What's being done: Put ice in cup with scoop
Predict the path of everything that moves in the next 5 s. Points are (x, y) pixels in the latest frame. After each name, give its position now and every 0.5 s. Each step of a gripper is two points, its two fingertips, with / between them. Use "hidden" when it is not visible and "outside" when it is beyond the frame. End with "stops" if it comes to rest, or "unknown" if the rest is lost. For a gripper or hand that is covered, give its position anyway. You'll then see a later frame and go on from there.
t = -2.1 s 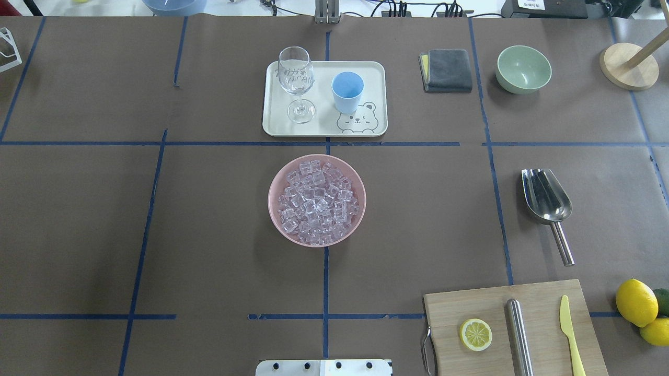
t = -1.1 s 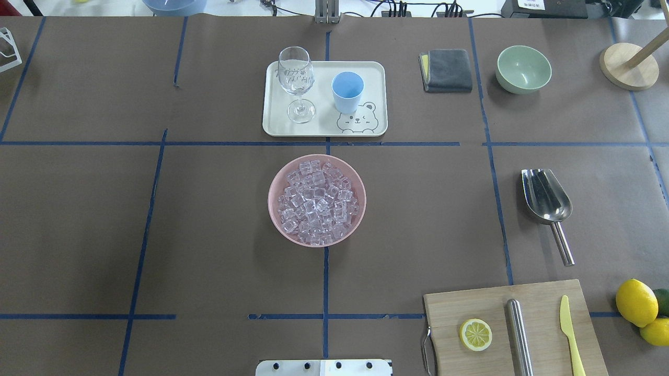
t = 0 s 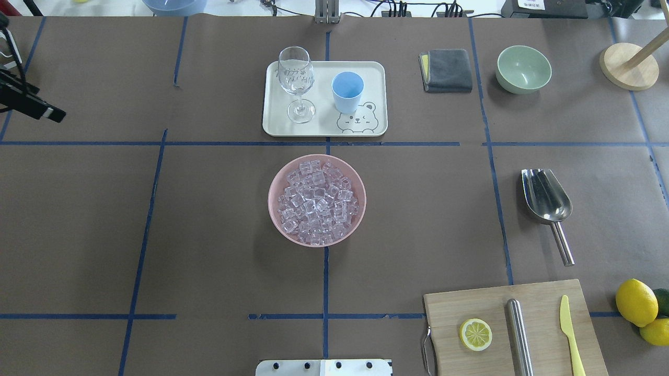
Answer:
metal ice scoop: (548, 205) (548, 205) (548, 205) (548, 205) (548, 205) (548, 205) (547, 204) (543, 201) (536, 180) (537, 157) (540, 142)
robot's left gripper: (60, 97)/(81, 122) (118, 116)/(132, 144) (144, 129)/(156, 157) stops
robot's right gripper: (655, 116)/outside (579, 145)/(621, 146) (548, 191)/(590, 190) (544, 235)/(584, 230) (540, 251)/(579, 245) (542, 255)/(572, 251) (551, 256)/(564, 254) (550, 255)/(560, 253) (540, 233)/(549, 232) (537, 216)/(546, 214) (539, 200)/(548, 199)

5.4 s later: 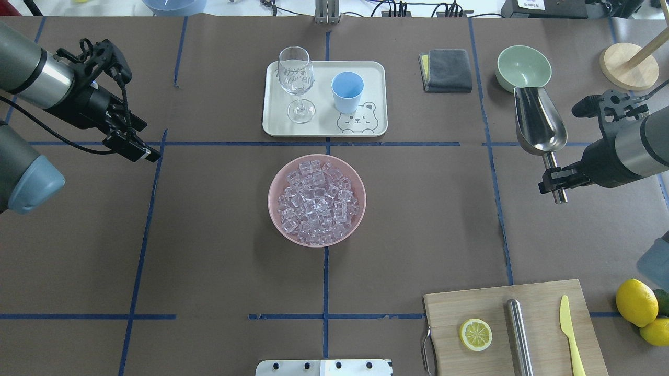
metal ice scoop: (541, 131) (536, 125) (521, 116) (503, 110) (481, 104) (461, 98) (459, 103) (460, 115) (451, 116) (442, 133) (438, 139)
robot's left gripper: (146, 130)/(157, 158) (146, 129)/(158, 158) (146, 129)/(158, 157) (148, 128)/(160, 157) (153, 125)/(164, 154) (160, 120)/(171, 150) (180, 126)/(190, 158) (212, 156)/(219, 190) (246, 195)/(247, 231) (276, 221)/(275, 259) (271, 205)/(274, 241)
robot's right gripper: (539, 191)/(548, 190) (529, 183)/(538, 182) (520, 179)/(529, 177) (509, 172)/(518, 169) (498, 173)/(507, 168) (498, 154)/(505, 146) (505, 154)/(512, 146) (518, 157)/(523, 148) (512, 150)/(516, 139) (506, 159)/(508, 148) (503, 164)/(506, 153)

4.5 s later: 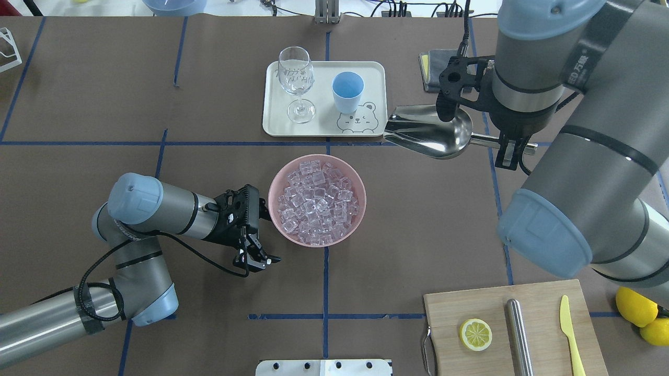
metal ice scoop: (441, 134) (438, 139) (431, 147) (419, 154) (404, 163) (387, 173) (375, 181) (369, 185) (364, 189) (356, 192) (348, 196)
robot's left gripper: (277, 221)/(276, 258) (271, 204)/(274, 240) (273, 198)/(278, 233) stops
robot's right gripper: (505, 159)/(508, 149) (503, 164)/(506, 153) (498, 169)/(500, 158) (481, 173)/(483, 163) (469, 177)/(470, 167) (443, 178)/(444, 167) (433, 180)/(433, 169) (428, 184)/(428, 173) (422, 186)/(422, 176) (411, 190)/(410, 179) (403, 192)/(403, 181)

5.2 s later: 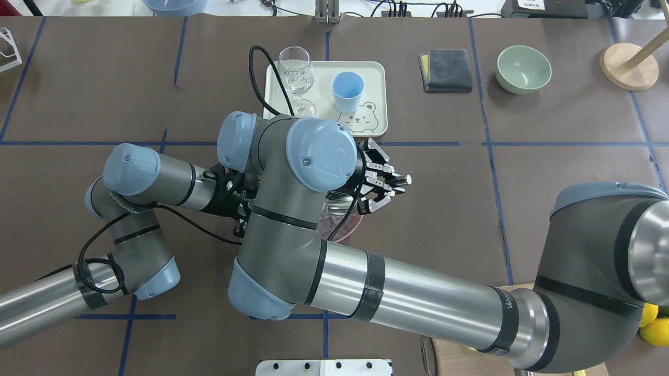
metal ice scoop: (344, 197) (340, 198) (336, 199) (333, 200) (333, 200) (333, 200) (334, 198) (339, 189) (344, 181) (361, 146) (383, 103)
robot's left gripper: (272, 194)/(276, 229) (271, 191)/(275, 227) (270, 189)/(275, 224) (268, 184)/(273, 219) (266, 180)/(271, 216) (265, 177)/(270, 213) (264, 176)/(269, 211) (264, 175)/(269, 211) (263, 176)/(269, 211) (254, 176)/(259, 211) (219, 166)/(227, 201)
robot's right gripper: (401, 192)/(400, 182) (405, 196)/(404, 186) (412, 199)/(411, 189) (404, 197)/(403, 188) (404, 201)/(403, 192) (397, 204)/(397, 194) (394, 205)/(394, 196) (396, 205)/(396, 196) (396, 199)/(396, 190) (403, 179)/(404, 170) (428, 144)/(431, 135)

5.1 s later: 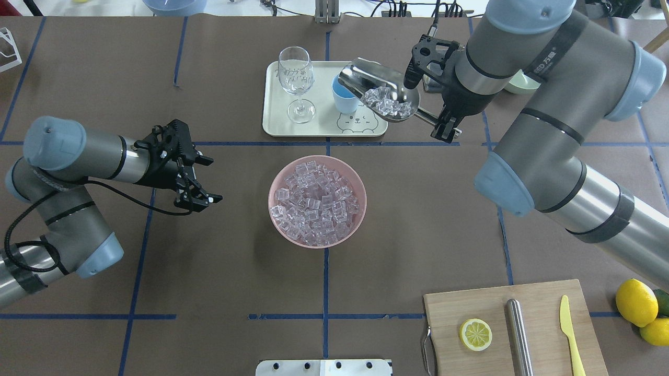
metal ice scoop: (387, 95) (399, 84) (408, 72) (402, 74) (395, 77) (387, 82) (379, 84) hidden hidden hidden hidden
robot's left gripper: (211, 164)/(218, 198) (150, 134)/(162, 164) (58, 93)/(80, 121) (28, 89)/(55, 115) (3, 86)/(33, 110) outside/(22, 107) outside/(22, 111) stops
robot's right gripper: (433, 139)/(436, 131) (452, 125)/(458, 117) (453, 123)/(459, 117) (442, 119)/(449, 113) (434, 125)/(441, 119) (422, 124)/(430, 119) (413, 131)/(420, 125) (406, 130)/(413, 124) (418, 126)/(425, 120) (429, 120)/(436, 113) (436, 115)/(443, 108)

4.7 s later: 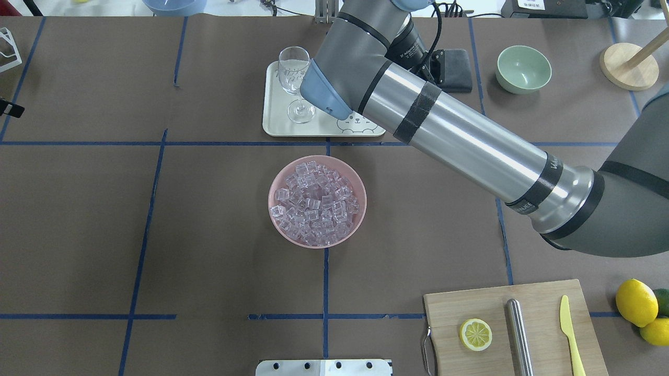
metal ice scoop: hidden hidden hidden (413, 82) (464, 80) (540, 95) (587, 115) (611, 131) (598, 152) (580, 170) (563, 187)
robot's left gripper: outside/(22, 113) outside/(22, 112) outside/(22, 112) outside/(25, 107) outside/(28, 100) (3, 71)/(33, 92) (6, 62)/(37, 84) (9, 56)/(39, 79) stops
robot's right gripper: (432, 119)/(439, 111) (437, 114)/(444, 107) (438, 113)/(445, 105) (464, 118)/(470, 110) (535, 124)/(541, 116) (582, 147)/(589, 139) (619, 173)/(628, 167) (637, 194)/(647, 190) (604, 210)/(615, 208) (594, 234)/(604, 233) (576, 248)/(585, 247)

